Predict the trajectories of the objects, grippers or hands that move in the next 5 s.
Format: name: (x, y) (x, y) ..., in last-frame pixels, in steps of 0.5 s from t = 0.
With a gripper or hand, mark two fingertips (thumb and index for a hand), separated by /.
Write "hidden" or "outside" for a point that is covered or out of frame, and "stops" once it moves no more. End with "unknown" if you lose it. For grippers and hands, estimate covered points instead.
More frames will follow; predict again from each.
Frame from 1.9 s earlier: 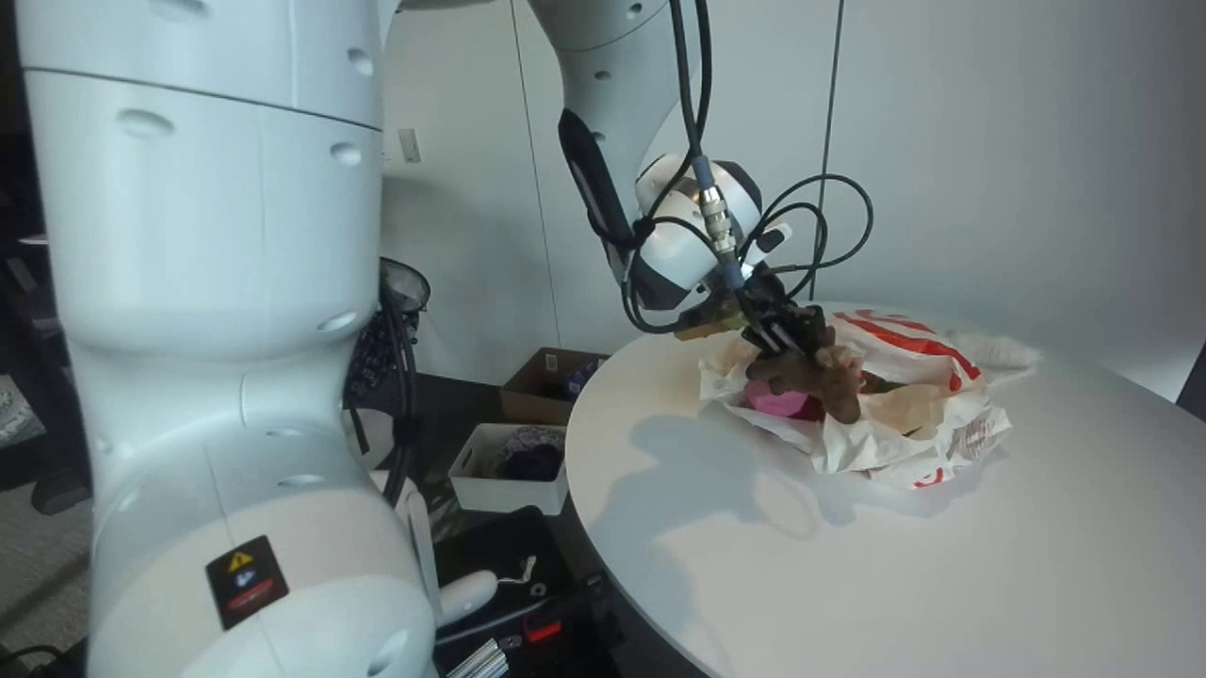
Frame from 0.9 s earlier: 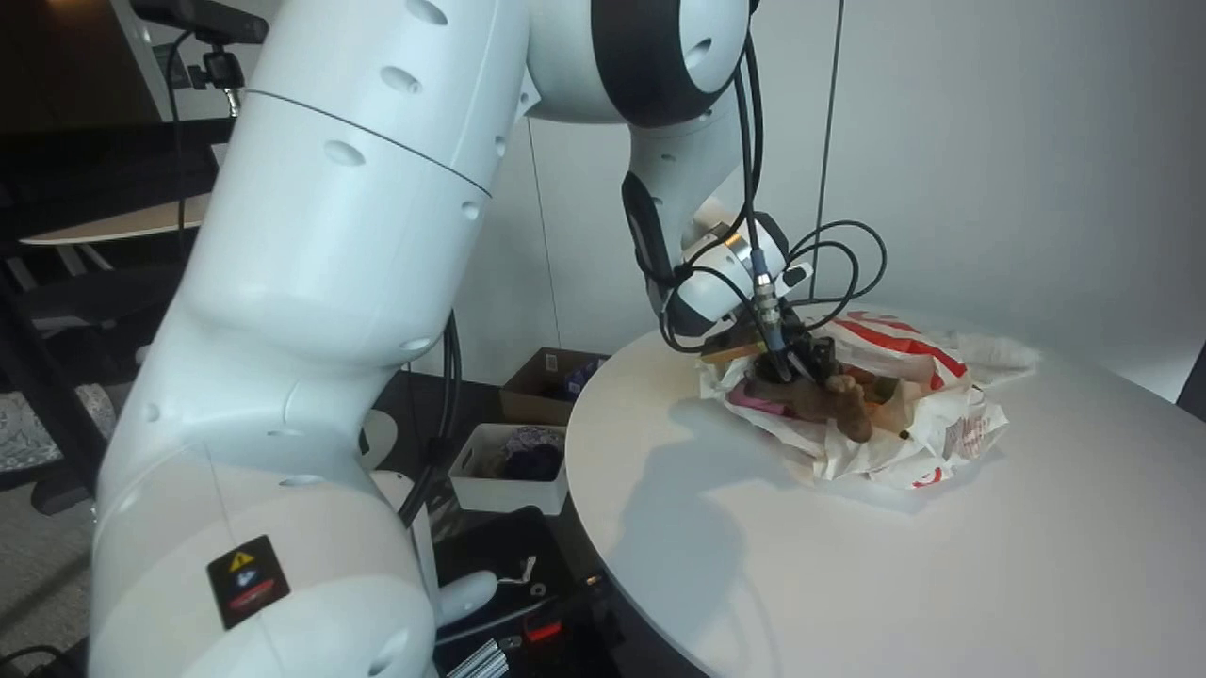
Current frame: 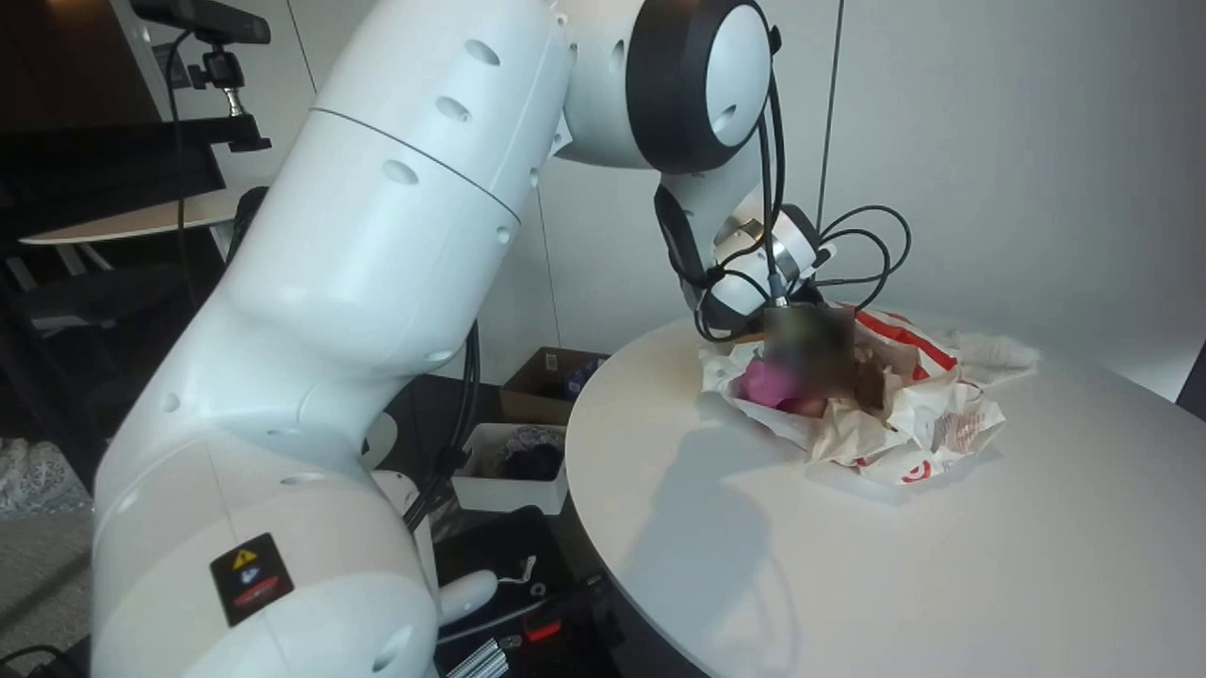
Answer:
gripper: (843, 361)/(834, 362) (847, 382)/(838, 382) (856, 388)/(824, 384) (873, 381)/(820, 376) (879, 358)/(824, 355) (870, 370)/(816, 367) (799, 421)/(763, 399) (809, 428)/(789, 394) (823, 455)/(810, 418) (825, 470)/(812, 433) (834, 480)/(822, 451)

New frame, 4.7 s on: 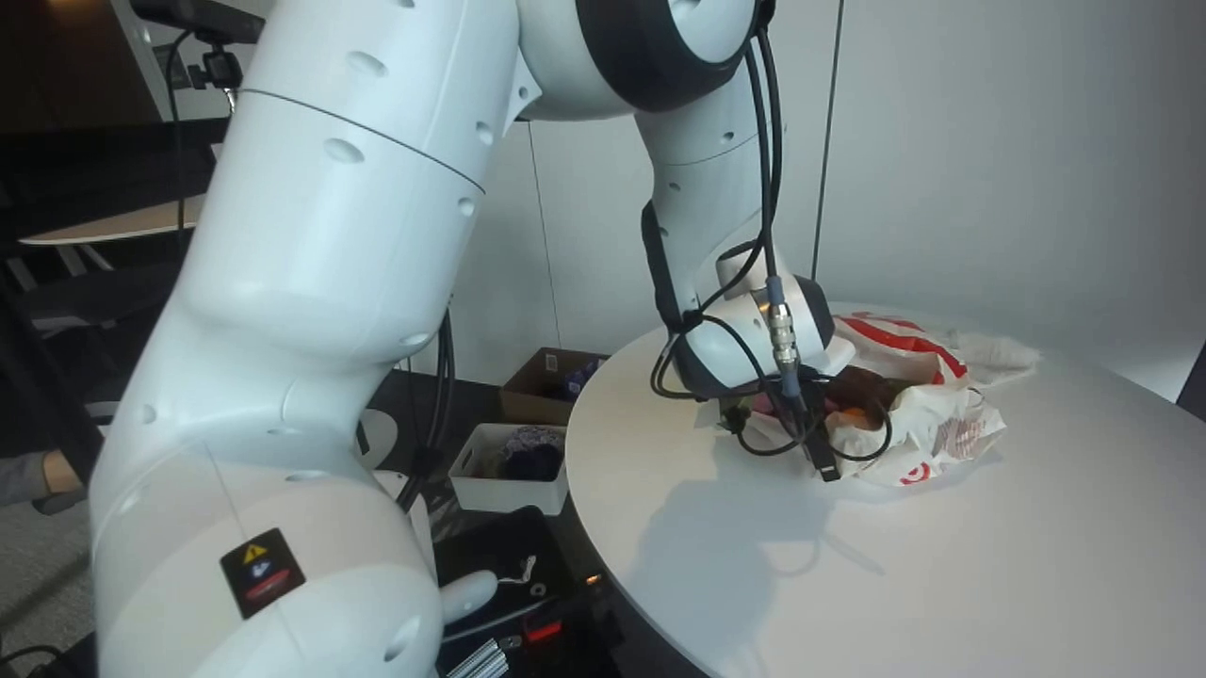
human hand: (100, 452)/(117, 469) (96, 456)/(113, 472) (72, 446)/(90, 465) (33, 402)/(52, 421) (58, 420)/(80, 437) (92, 439)/(111, 457) (106, 449)/(123, 468) (102, 452)/(119, 471) (105, 444)/(121, 463) (117, 409)/(129, 428) (90, 362)/(109, 380)
gripper: (831, 476)/(817, 439) (837, 479)/(828, 459) (847, 481)/(844, 473) (850, 486)/(842, 473) (836, 459)/(812, 434) (866, 457)/(832, 435) (873, 451)/(847, 423) (883, 471)/(863, 439) (878, 470)/(868, 454) (889, 494)/(888, 491) (871, 490)/(869, 490)

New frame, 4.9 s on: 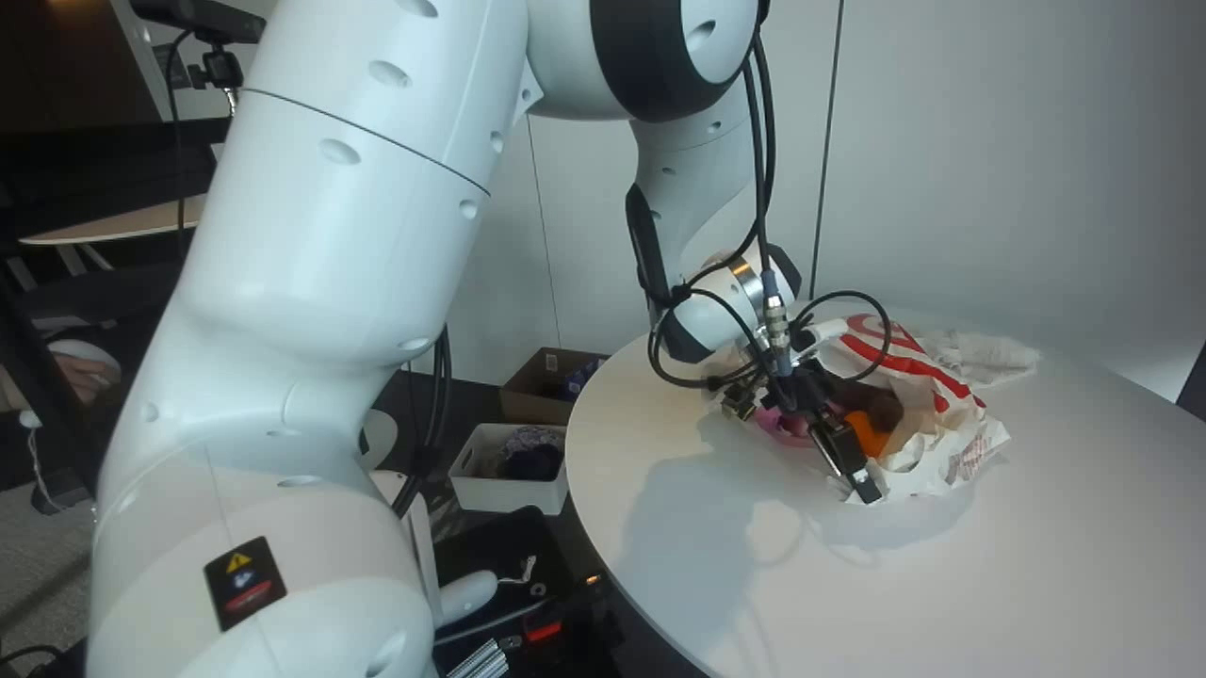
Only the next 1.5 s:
brown plush toy: (854, 399) (821, 395) (816, 398) (834, 406)
gripper: (875, 497)/(873, 496) (852, 414)/(851, 416) (849, 379)/(842, 391) (814, 356)/(789, 358)

